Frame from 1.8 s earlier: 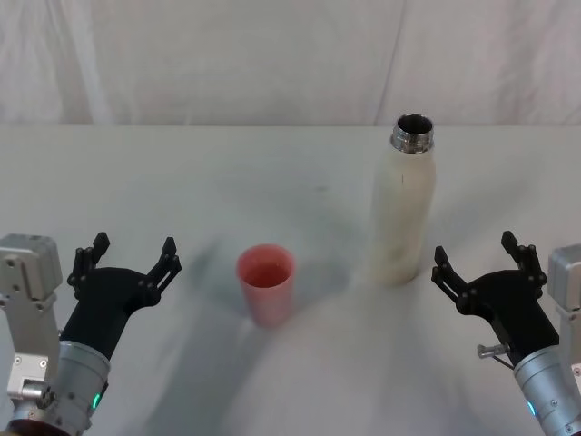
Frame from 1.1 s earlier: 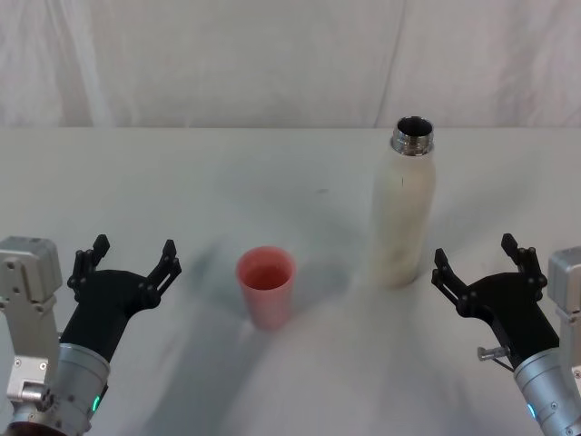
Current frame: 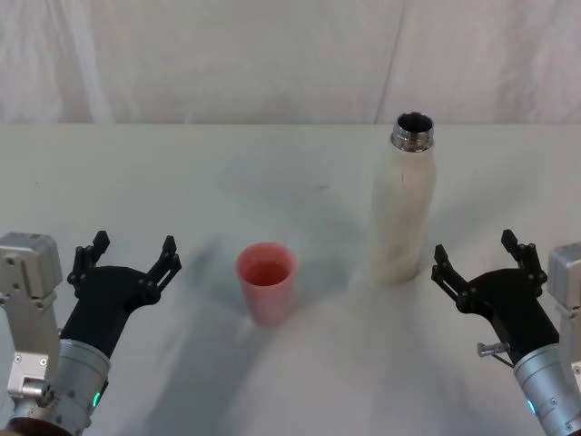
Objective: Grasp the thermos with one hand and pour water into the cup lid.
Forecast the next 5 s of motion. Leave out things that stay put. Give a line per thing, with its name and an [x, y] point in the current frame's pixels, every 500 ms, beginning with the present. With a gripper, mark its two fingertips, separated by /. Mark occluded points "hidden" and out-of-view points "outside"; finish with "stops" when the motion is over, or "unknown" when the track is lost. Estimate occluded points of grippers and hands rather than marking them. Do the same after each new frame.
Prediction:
robot's right gripper: [437, 244]/[502, 231] [413, 240]/[474, 227] [399, 235]/[459, 220] [386, 226]/[444, 211] [371, 216]/[429, 200] [367, 212]/[425, 196] [366, 212]/[422, 196] [373, 208]/[428, 193] [374, 200]/[429, 186] [366, 197]/[421, 183] [366, 198]/[419, 183]

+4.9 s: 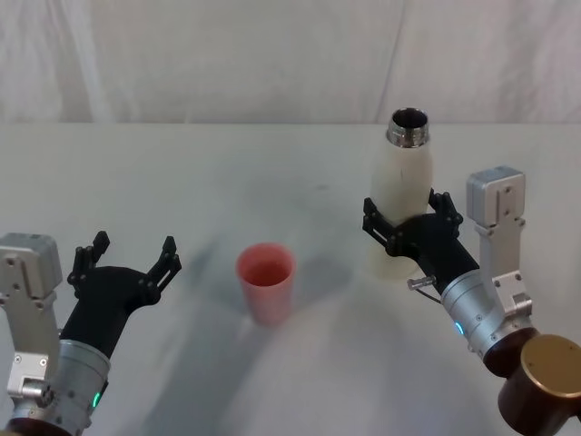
cream thermos bottle: [400, 199] [385, 200] [370, 201] [363, 200] [369, 197] [375, 194] [380, 190] [382, 193] [378, 202] stops
robot's right gripper: [365, 198]/[418, 184] [350, 195]/[406, 168] [326, 210]/[375, 170] [327, 221]/[366, 176] [337, 222]/[368, 176] [346, 215]/[374, 169] [351, 215]/[373, 167] [356, 218]/[372, 169] [352, 226]/[364, 178] [350, 227]/[359, 180] [350, 226]/[356, 180]

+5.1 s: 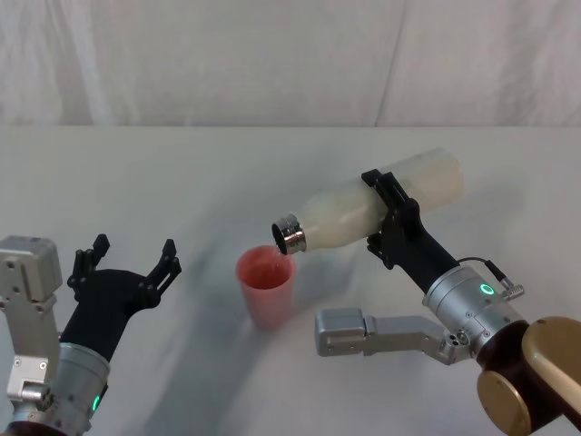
cream thermos bottle: [373, 202] [371, 199] [369, 199] [369, 197] [372, 198] [374, 199] [380, 201] [388, 203] [389, 201] [397, 197] [406, 192]
robot's right gripper: [349, 226]/[356, 180] [348, 227]/[354, 181] [347, 227]/[351, 182] [347, 225]/[351, 180] [347, 223]/[351, 178] [349, 225]/[354, 179] [353, 223]/[369, 175] [358, 224]/[384, 176] [357, 222]/[393, 174] [361, 218]/[409, 175] [367, 203]/[422, 170]

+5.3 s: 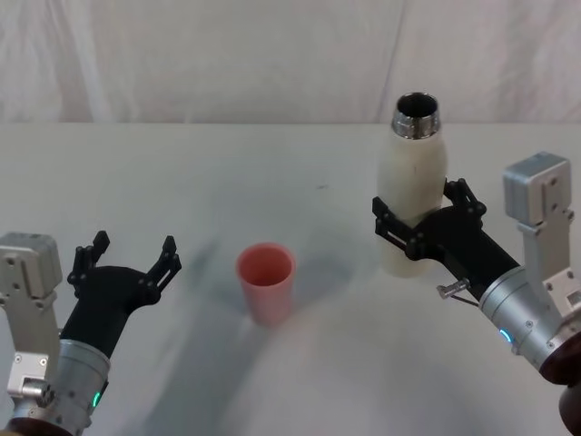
cream thermos bottle: [410, 188] [412, 195] [414, 203] [410, 204] [406, 203] [404, 204] [403, 207] [403, 208] [405, 209] [408, 211] [409, 212]
robot's right gripper: [372, 198]/[427, 173] [375, 203]/[428, 182] [377, 204]/[430, 183] [374, 207]/[426, 186] [370, 203]/[422, 184] [370, 206]/[421, 188] [370, 209]/[420, 192] [369, 211]/[419, 194] [370, 212]/[422, 195] [372, 211]/[424, 194] [377, 215]/[430, 198]

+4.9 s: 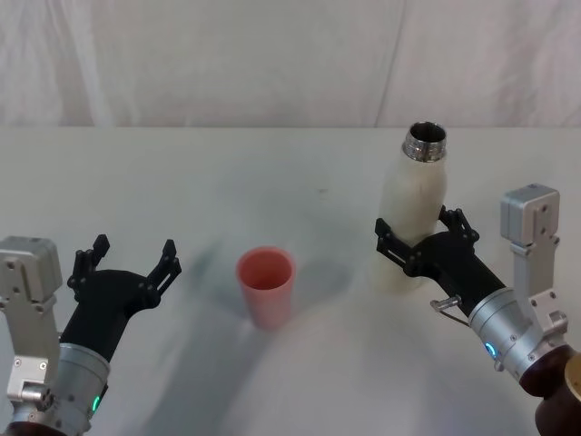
robot's right gripper: [377, 215]/[429, 198] [378, 219]/[431, 201] [380, 235]/[434, 215] [397, 245]/[453, 226] [421, 257]/[481, 237] [450, 265]/[513, 247] [466, 258]/[531, 245] [469, 250]/[534, 241] [463, 249]/[525, 239] [450, 245]/[511, 232] [445, 244]/[506, 230]

